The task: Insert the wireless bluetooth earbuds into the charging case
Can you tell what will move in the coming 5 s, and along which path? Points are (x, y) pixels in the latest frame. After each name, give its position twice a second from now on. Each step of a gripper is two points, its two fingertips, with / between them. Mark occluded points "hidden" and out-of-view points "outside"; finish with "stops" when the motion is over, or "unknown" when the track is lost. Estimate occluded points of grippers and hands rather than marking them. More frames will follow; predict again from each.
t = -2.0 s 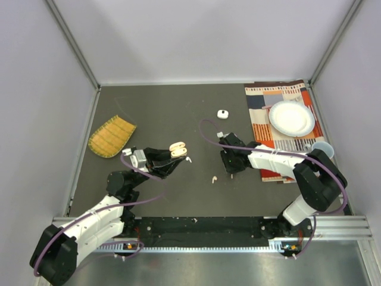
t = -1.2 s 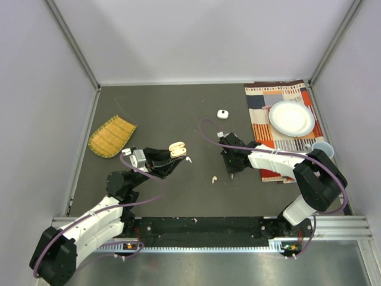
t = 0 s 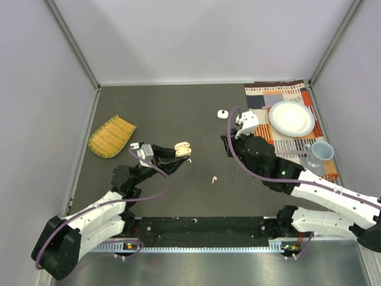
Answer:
beige earbud: hidden (209, 126) (192, 136) hidden hidden hidden hidden (185, 150) stops
robot's right gripper: (223, 134)/(226, 133) (208, 126)/(211, 125) (190, 136)/(193, 134) (184, 145)/(186, 143) (184, 144)/(186, 142) (185, 145)/(187, 143) (185, 146)/(187, 144) (185, 146)/(187, 144) (184, 148)/(187, 145) (181, 148)/(201, 133) (201, 130)/(222, 123)

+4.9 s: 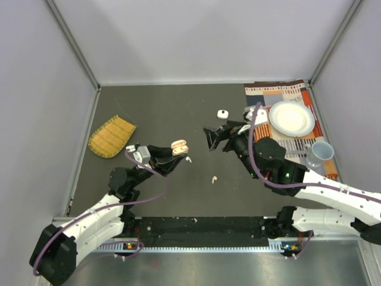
beige charging case: (180, 147) (180, 147) (179, 148) (179, 147) (179, 147) (180, 148) (177, 148) (174, 148) stops
beige earbud: (184, 149) (184, 149) (183, 149) (183, 149) (183, 149) (183, 149) (181, 149) (178, 149) stops
robot's left gripper: (183, 148)/(186, 153) (183, 148)/(186, 153) (183, 149)/(186, 154) (184, 148)/(186, 154) (183, 148)/(186, 153) (183, 148)/(186, 154) (181, 147)/(184, 152) (178, 148)/(181, 153) stops
robot's right gripper: (205, 127)/(227, 121) (185, 151)/(198, 141) (187, 150)/(198, 143) (187, 149)/(198, 142) (185, 148)/(196, 141) (182, 146)/(198, 136) (218, 129)/(235, 133) (211, 160)/(226, 168) (210, 163)/(224, 170) (211, 172)/(222, 176) (211, 175)/(220, 179)

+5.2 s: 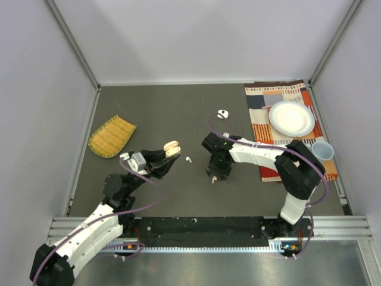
beige earbud: (214, 179) (214, 179) (214, 179) (214, 179) (214, 179) (214, 174) (216, 159) (215, 145) (207, 135) (190, 145) (179, 151)
robot's right gripper: (210, 175)/(219, 178) (212, 176)/(217, 178) (213, 176)/(217, 178) (212, 176)/(217, 178) (214, 177)/(217, 178) (215, 175)/(216, 176) (219, 153)/(220, 153) (222, 138)/(223, 138) (212, 130)/(213, 130) (193, 140)/(194, 140) (180, 148)/(181, 147)

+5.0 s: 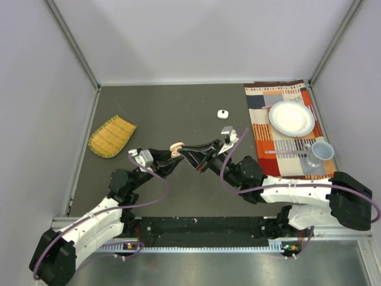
robot's right gripper: (180, 147)/(181, 147) (178, 147)/(179, 146) (178, 148)/(179, 147) (178, 147)/(178, 146) (177, 148)/(177, 148) (176, 148)/(176, 147) (175, 148)/(176, 148) (174, 149)/(177, 147) (173, 151)/(177, 148) (174, 150)/(179, 146) (181, 145)/(188, 140)

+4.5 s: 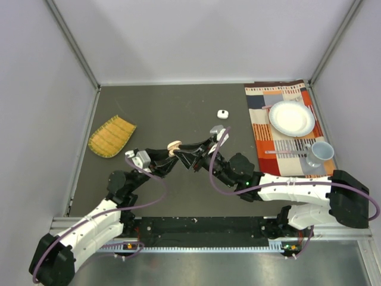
beige charging case: (175, 148) (175, 148) (176, 148) (176, 144) (175, 147) (177, 149) (180, 150) (186, 153) (193, 140) (198, 134) (198, 134)
robot's left gripper: (179, 148)/(182, 153) (178, 148)/(182, 153) (179, 148)/(182, 153) (180, 144)/(183, 150) (180, 146)/(183, 153) (182, 148)/(185, 154) (184, 150)/(187, 156) (190, 150)/(191, 156) (195, 141)/(197, 145) (200, 140)/(203, 141) (198, 137)/(201, 136)
robot's right gripper: (174, 149)/(179, 146) (182, 144)/(189, 139) (196, 129)/(214, 127) (211, 117)/(230, 120) (226, 114)/(240, 125) (224, 101)/(241, 107) (193, 125)/(209, 124) (182, 145)/(197, 140) (210, 143)/(229, 142) (221, 147)/(241, 148) (223, 148)/(244, 149)

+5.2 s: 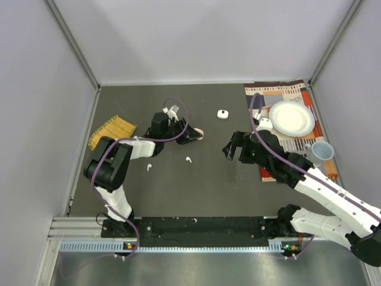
beige charging case: (198, 134) (194, 136) (192, 138) (191, 139) stops
robot's left gripper: (199, 137)/(202, 135) (196, 139)/(198, 136) (194, 141)/(196, 138) (191, 141)/(197, 136) (180, 143)/(191, 135) (155, 128)/(169, 121) (137, 128)/(155, 120) (131, 126)/(150, 120) (131, 127)/(150, 124) (136, 130)/(156, 129) (136, 130)/(157, 130)
robot's right gripper: (224, 149)/(245, 150) (225, 149)/(245, 151) (225, 149)/(244, 151) (224, 150)/(244, 152) (223, 151)/(243, 153) (223, 151)/(243, 153) (225, 148)/(245, 151) (223, 146)/(243, 149) (222, 129)/(241, 135) (219, 113)/(232, 126) (221, 106)/(226, 124)

